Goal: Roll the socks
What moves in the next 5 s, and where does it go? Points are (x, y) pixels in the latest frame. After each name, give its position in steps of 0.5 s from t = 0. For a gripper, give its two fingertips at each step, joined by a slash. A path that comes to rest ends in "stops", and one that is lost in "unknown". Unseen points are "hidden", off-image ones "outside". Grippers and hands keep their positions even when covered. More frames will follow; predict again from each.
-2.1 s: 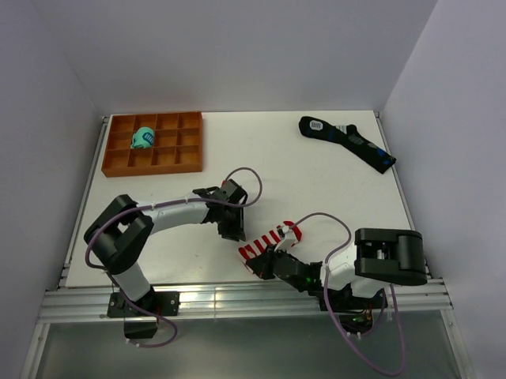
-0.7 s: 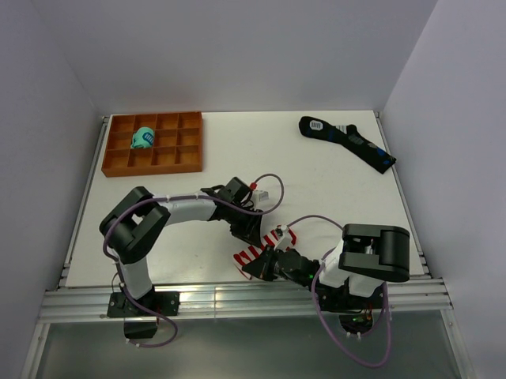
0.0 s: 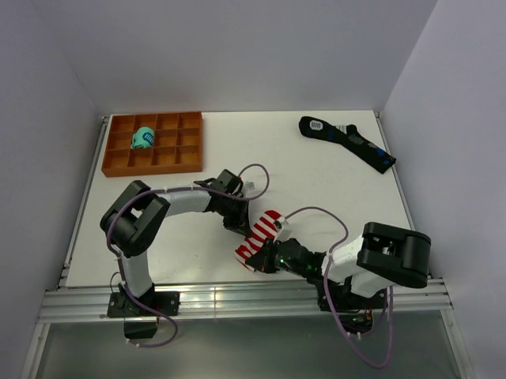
red and white striped sock: (260, 238) (251, 222) (244, 218) (241, 217) (241, 224) (242, 227) stops
robot's left gripper: (250, 235)/(250, 235) (239, 219)/(239, 219) (231, 214)/(231, 214) (230, 215)/(230, 215) (218, 214)/(224, 212) (219, 227)/(225, 225) (226, 245)/(233, 244) (226, 248)/(234, 248) (230, 246)/(238, 245) (233, 246)/(236, 245) (235, 246)/(237, 245)
robot's right gripper: (247, 260)/(248, 260) (245, 245)/(245, 245) (237, 242)/(237, 242) (238, 241)/(239, 241) (242, 251)/(242, 251) (244, 250)/(245, 251) (245, 250)/(245, 250) stops

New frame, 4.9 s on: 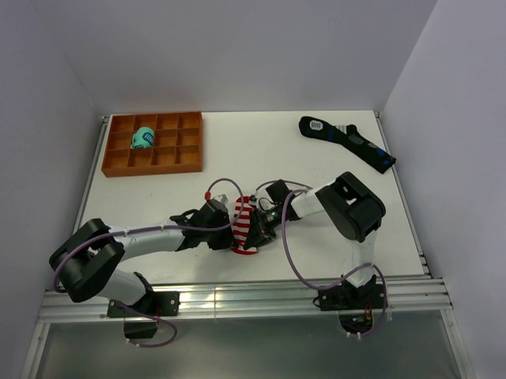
robot's right gripper: (245, 248)/(247, 249) (248, 238)/(252, 239) (252, 222)/(257, 222) (247, 241)/(252, 239) (245, 243)/(250, 239) (245, 248)/(250, 244) (246, 249)/(251, 245) (245, 250)/(251, 246) (244, 251)/(251, 247) (247, 249)/(256, 245) (245, 246)/(254, 240)

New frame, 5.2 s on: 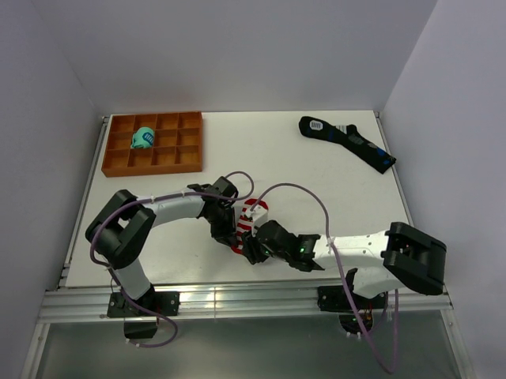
red and white striped sock: (251, 227) (251, 227) (253, 227) (254, 227) (249, 231) (244, 232) (239, 230) (233, 223) stops
robot's left gripper: (234, 246)/(237, 245) (235, 246)/(237, 245) (235, 246)/(238, 245) (235, 245)/(237, 244) (230, 236)/(236, 234) (232, 231)/(239, 229) (232, 232)/(232, 232) (223, 224)/(223, 224) (216, 221)/(224, 217) (207, 228)/(215, 224) (211, 239)/(219, 236)
robot's right gripper: (242, 251)/(251, 244) (243, 252)/(252, 245) (244, 254)/(252, 248) (244, 253)/(249, 250) (239, 256)/(242, 254) (236, 256)/(239, 254) (233, 254)/(236, 253) (229, 245)/(231, 244) (230, 245)/(232, 244) (232, 248)/(234, 248) (233, 249)/(235, 249)

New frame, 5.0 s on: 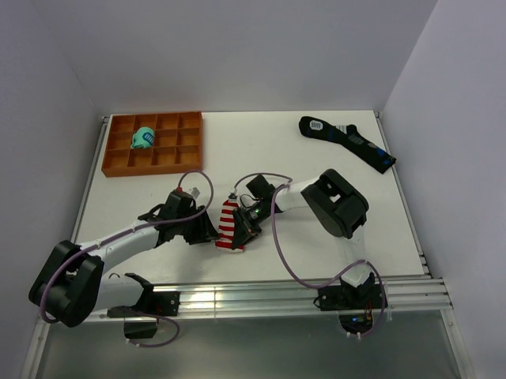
robot's left gripper: (211, 239)/(219, 236) (214, 243)/(222, 239) (215, 249)/(224, 245) (219, 247)/(226, 244) (221, 245)/(224, 244) (224, 244)/(226, 243) (219, 239)/(222, 237) (218, 240)/(220, 239) stops
robot's right gripper: (233, 249)/(235, 249) (234, 251)/(236, 251) (234, 251)/(236, 252) (235, 251)/(236, 252) (235, 252)/(237, 252) (236, 250)/(239, 250) (244, 237)/(250, 235) (228, 239)/(234, 233) (224, 244)/(231, 237) (223, 247)/(229, 239) (222, 250)/(229, 241)

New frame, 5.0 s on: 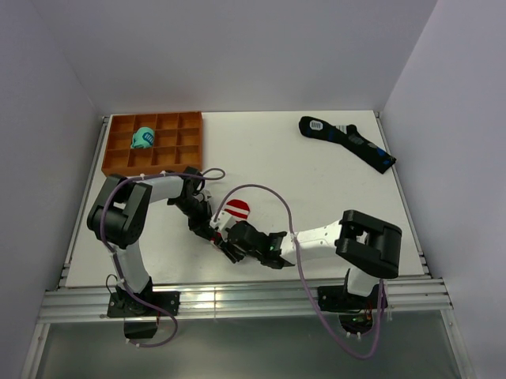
red and white striped sock: (231, 224) (231, 224) (229, 224) (224, 223) (220, 222) (219, 221) (220, 224) (221, 226) stops
robot's left gripper: (216, 241)/(218, 240) (215, 241)/(217, 240) (215, 241)/(217, 240) (207, 228)/(214, 224) (202, 221)/(210, 215) (199, 231)/(207, 225) (198, 233)/(206, 227) (203, 242)/(211, 236) (205, 241)/(212, 236) (212, 238)/(214, 236) (213, 236)/(214, 236)
robot's right gripper: (222, 250)/(229, 241) (222, 248)/(228, 240) (223, 245)/(226, 241) (223, 242)/(225, 240) (218, 240)/(220, 238) (217, 240)/(220, 239) (219, 243)/(221, 243) (220, 245)/(223, 245) stops

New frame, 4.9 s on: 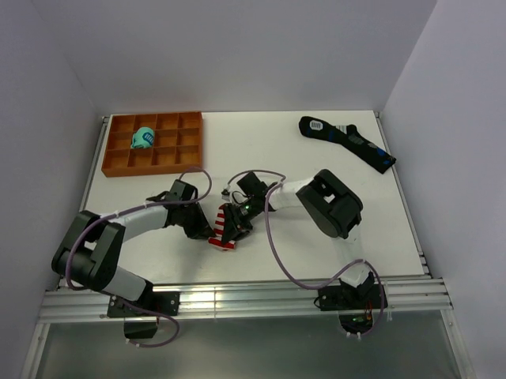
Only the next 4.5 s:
robot's left gripper: (213, 236)/(214, 236) (212, 234)/(213, 234) (212, 235)/(213, 234) (212, 235)/(213, 235) (213, 236)/(214, 235) (213, 236)/(215, 235) (214, 236)/(215, 235) (213, 236)/(214, 235) (212, 233)/(213, 232) (208, 221)/(212, 217)
robot's right gripper: (223, 243)/(227, 244) (231, 231)/(236, 229) (227, 230)/(233, 226) (215, 237)/(221, 230) (217, 242)/(223, 234) (217, 244)/(225, 236) (219, 245)/(226, 237) (220, 242)/(223, 239) (222, 240)/(225, 238) (223, 239)/(225, 237)

